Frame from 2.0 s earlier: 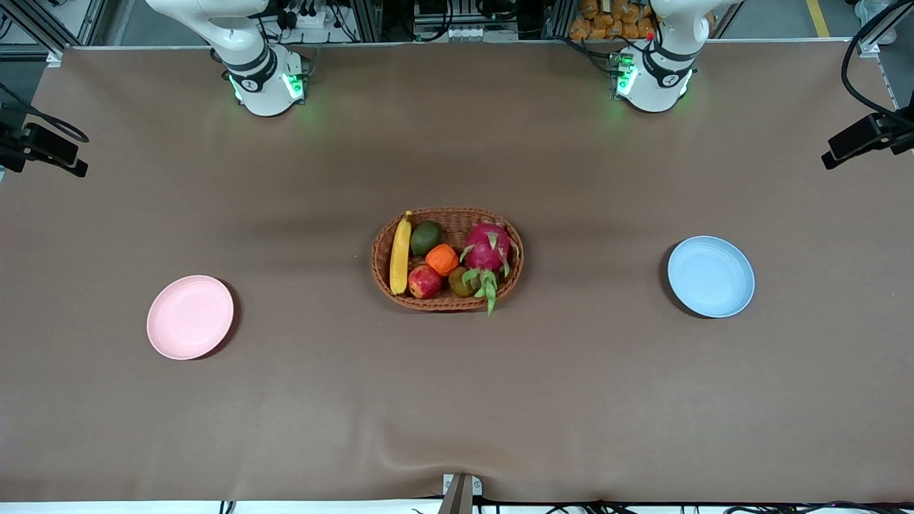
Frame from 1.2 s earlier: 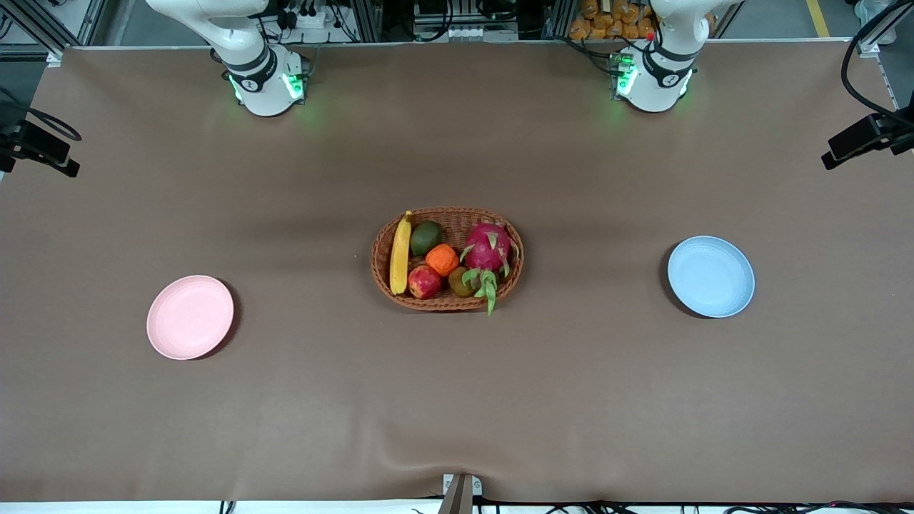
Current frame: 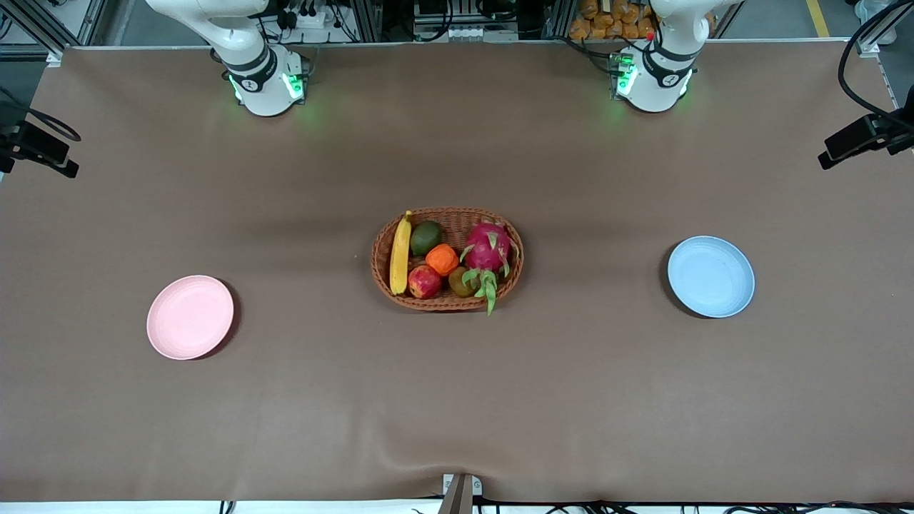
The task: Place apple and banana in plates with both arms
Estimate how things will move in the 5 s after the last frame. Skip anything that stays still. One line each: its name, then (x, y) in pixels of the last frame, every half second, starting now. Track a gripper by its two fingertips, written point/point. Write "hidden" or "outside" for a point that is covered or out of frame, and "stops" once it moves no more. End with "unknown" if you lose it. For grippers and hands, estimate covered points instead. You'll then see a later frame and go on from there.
robot's left gripper: (824, 163)/(885, 149) (817, 164)/(879, 151) (816, 168)/(876, 154) (778, 175)/(835, 167) (697, 219)/(748, 217) (562, 252)/(607, 240) (450, 265)/(489, 246) (423, 280)/(459, 263) (416, 279)/(450, 263) (417, 282)/(451, 266) (413, 288)/(446, 273)

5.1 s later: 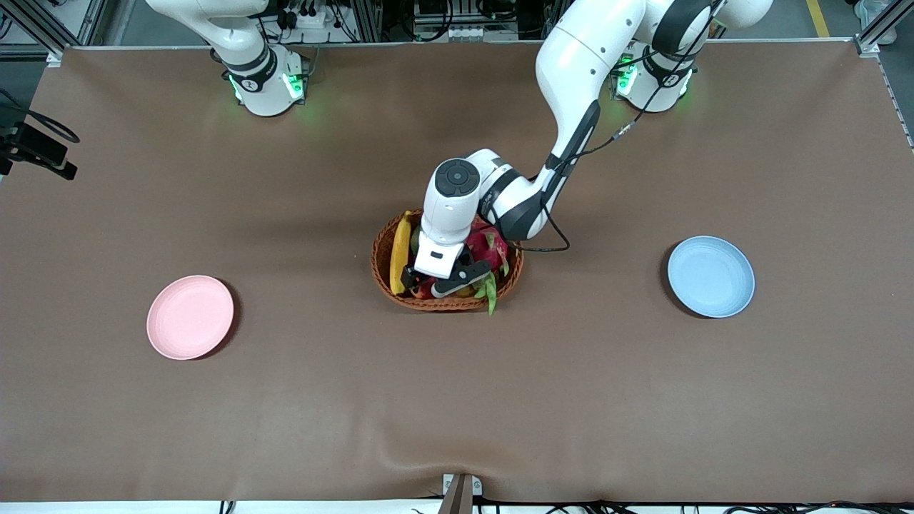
red apple: (426, 284) (426, 286) (426, 286) (421, 282) (498, 282) (608, 282) (719, 283) (726, 281) (719, 279) (717, 287) (725, 297)
robot's left gripper: (414, 288)/(446, 273) (412, 291)/(443, 277) (413, 290)/(437, 278) (411, 289)/(433, 278) (435, 254)/(461, 239) (592, 283)/(620, 265) (719, 296)/(745, 281) (735, 292)/(758, 282) (716, 287)/(740, 277) (737, 284)/(773, 270) (822, 261)/(871, 245)
robot's right gripper: (12, 170)/(72, 174) (12, 170)/(72, 175) (13, 171)/(73, 175) (16, 173)/(76, 178) (19, 175)/(79, 179) (20, 175)/(80, 179) (44, 191)/(102, 193) (165, 236)/(218, 229) (237, 269)/(284, 259) (314, 282)/(356, 275) (359, 276)/(396, 273)

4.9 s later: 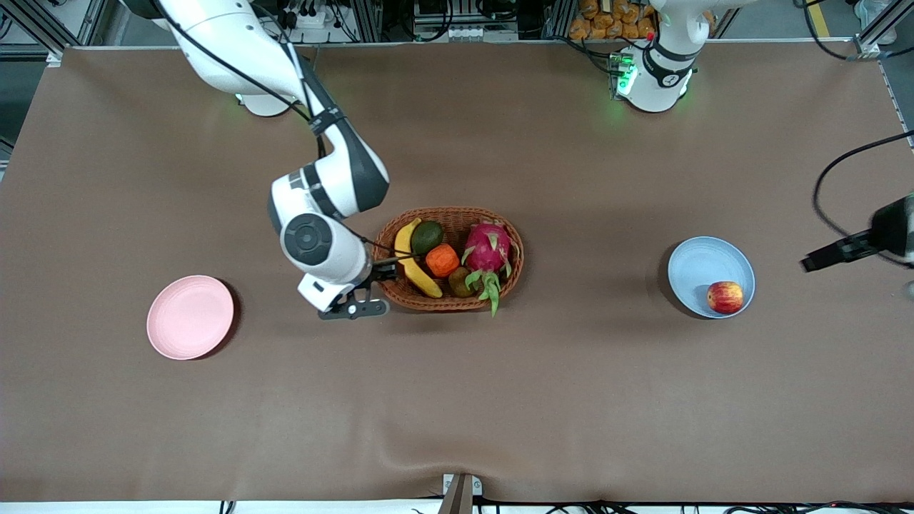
robot's left gripper: (806, 267)/(852, 251) (829, 233)/(883, 218) (832, 197)/(889, 184) (830, 193)/(888, 180) (813, 178)/(872, 167) (805, 166)/(865, 156) (801, 157)/(861, 147) (785, 189)/(841, 179) (794, 186)/(853, 176) (796, 185)/(856, 176) (815, 186)/(874, 173)
robot's right gripper: (353, 281)/(393, 277) (366, 262)/(395, 261) (376, 253)/(405, 254) (374, 257)/(403, 259) (384, 253)/(412, 255) (388, 253)/(413, 254) (392, 252)/(417, 253) (391, 252)/(416, 254) (390, 255)/(415, 257) (395, 256)/(420, 258) (398, 260)/(423, 262)

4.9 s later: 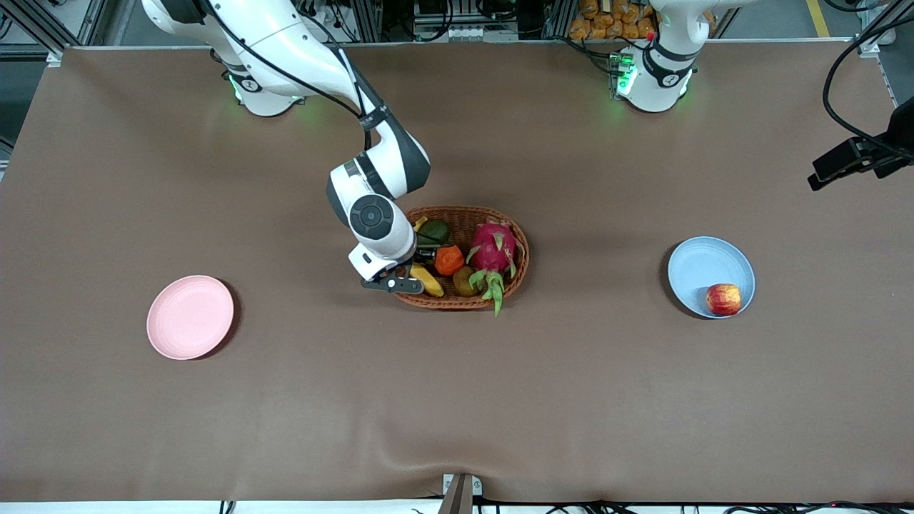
yellow banana: (418, 260) (418, 260) (417, 271) (392, 277) (316, 280) (240, 283) (184, 289) (180, 300) (191, 308) stops
wicker basket: (453, 257) (453, 258) (451, 276) stops
pink dragon fruit: (493, 260) (492, 262) (487, 290) stops
orange fruit: (448, 258) (448, 259) (447, 278) stops
brown kiwi: (466, 281) (465, 283) (459, 305) stops
robot's right gripper: (398, 260)/(423, 262) (399, 261)/(423, 263) (402, 266)/(419, 267) (374, 270)/(391, 271) (293, 279)/(310, 279) (223, 280)/(241, 279) (170, 281)/(185, 278) (169, 300)/(183, 295) (169, 305)/(186, 300) (154, 309)/(188, 297) (137, 308)/(176, 290)

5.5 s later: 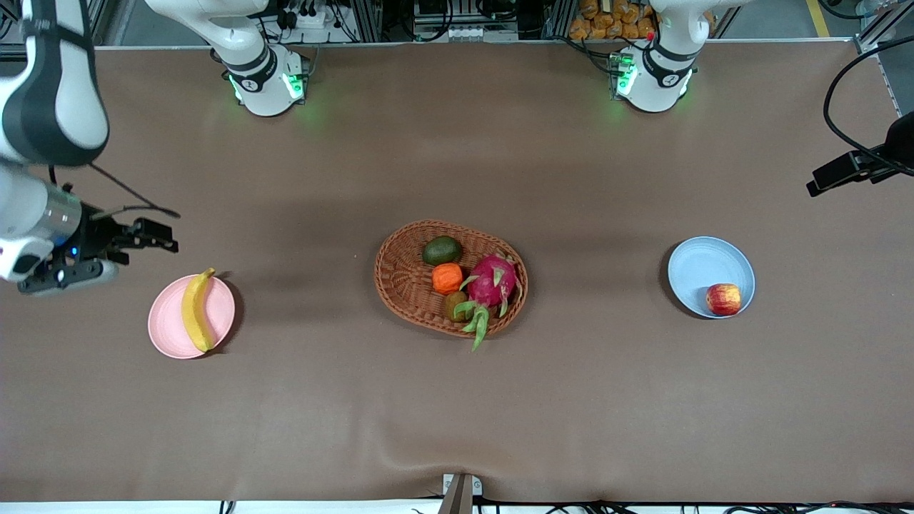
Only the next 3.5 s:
robot's left gripper: (813, 191)/(868, 178) (821, 190)/(876, 176) (818, 186)/(874, 174) (824, 175)/(882, 161) (828, 174)/(886, 161) (831, 174)/(889, 160) (830, 174)/(889, 160) (817, 172)/(876, 161)
robot's right gripper: (128, 258)/(173, 247) (42, 214)/(95, 211) (4, 179)/(60, 188) (7, 182)/(65, 189) stops

